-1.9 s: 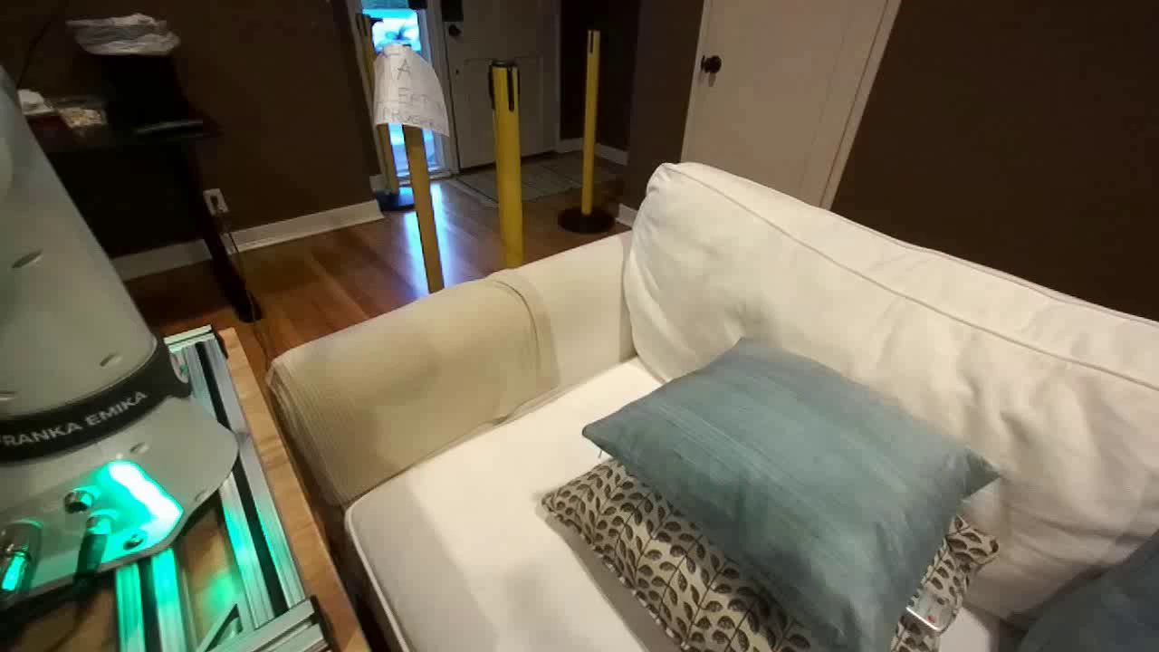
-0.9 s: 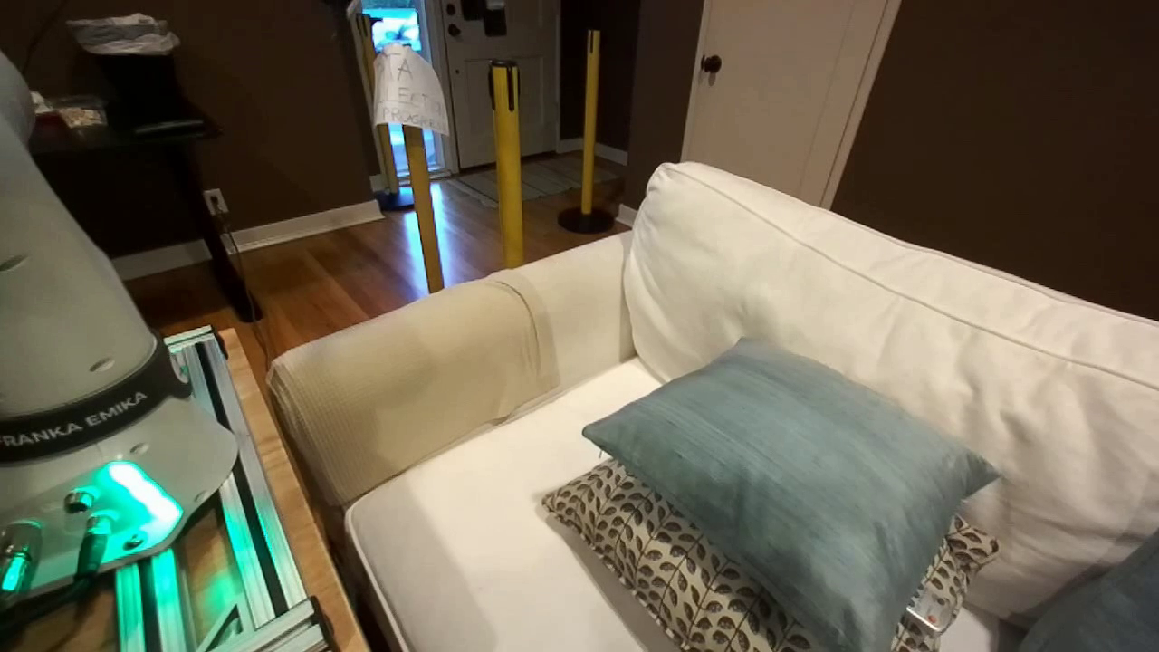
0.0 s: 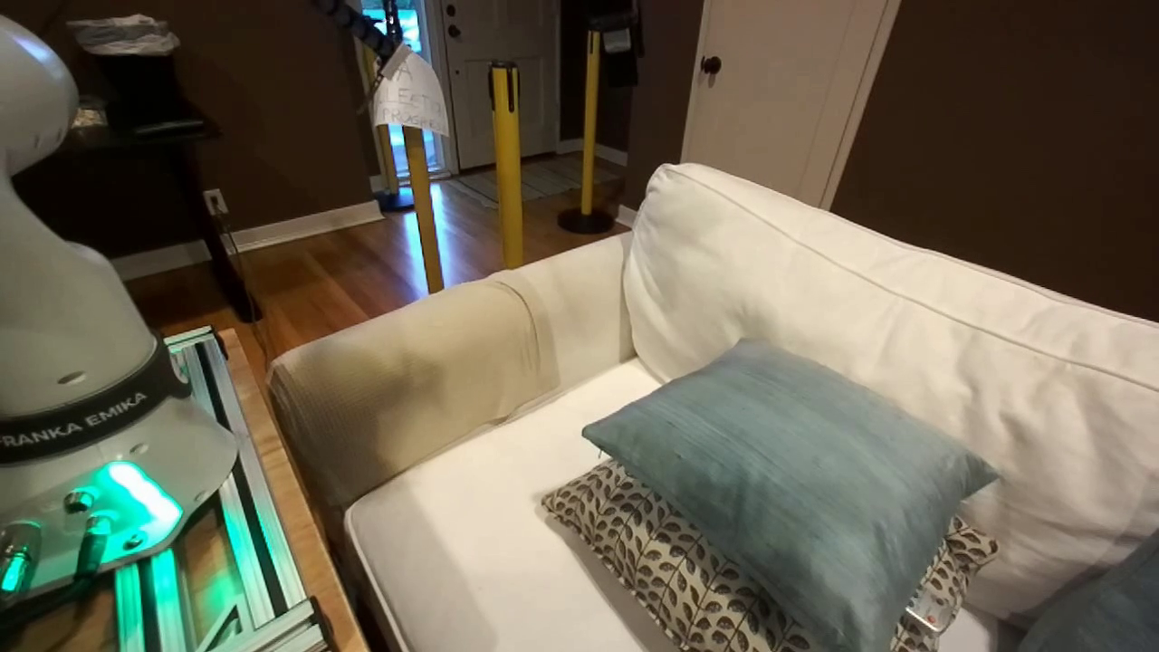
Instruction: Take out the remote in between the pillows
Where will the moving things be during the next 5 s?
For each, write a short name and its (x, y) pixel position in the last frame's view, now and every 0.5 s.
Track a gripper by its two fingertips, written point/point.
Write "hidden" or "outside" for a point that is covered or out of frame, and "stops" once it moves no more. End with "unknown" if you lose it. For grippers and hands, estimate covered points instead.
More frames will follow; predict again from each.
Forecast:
gripper: (628, 86)/(633, 60) (656, 102)/(669, 73) (808, 239)/(822, 192) (929, 383)/(935, 320) (975, 473)/(984, 400) (972, 471)/(983, 400) (949, 541)/(970, 472) (986, 603)/(996, 529) outside/(1004, 580) outside/(1004, 630) outside/(980, 604)

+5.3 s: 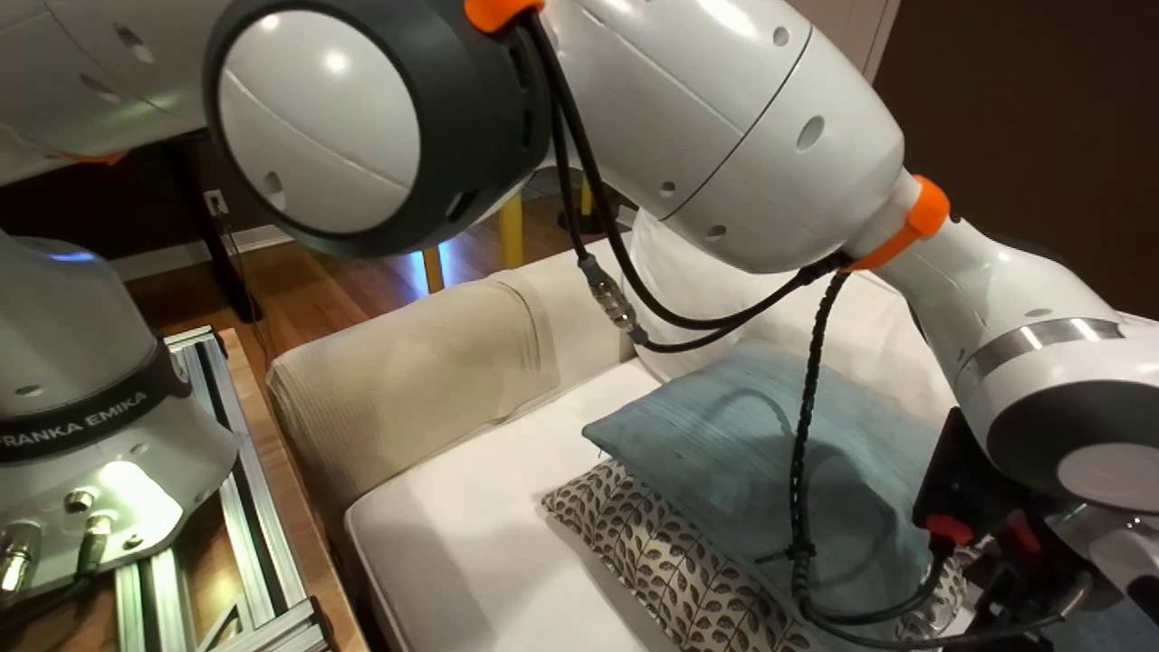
gripper: outside/(973, 589) outside/(945, 591) outside/(951, 591) outside/(940, 590) (920, 650)/(931, 578) outside/(919, 585) (903, 636)/(909, 608) (914, 636)/(919, 617) outside/(952, 600) outside/(952, 595) (906, 650)/(924, 583)

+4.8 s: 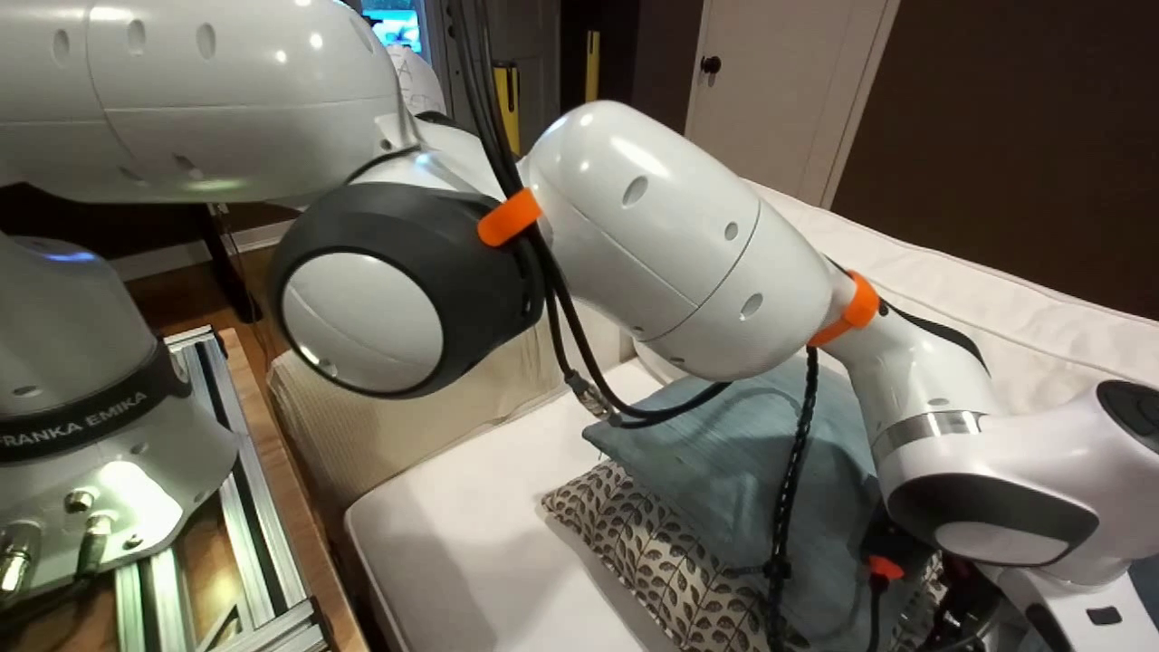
gripper: outside/(945, 592) (899, 640)/(914, 572) (899, 627)/(906, 575) (905, 634)/(910, 593) outside/(953, 633) outside outside outside outside outside outside

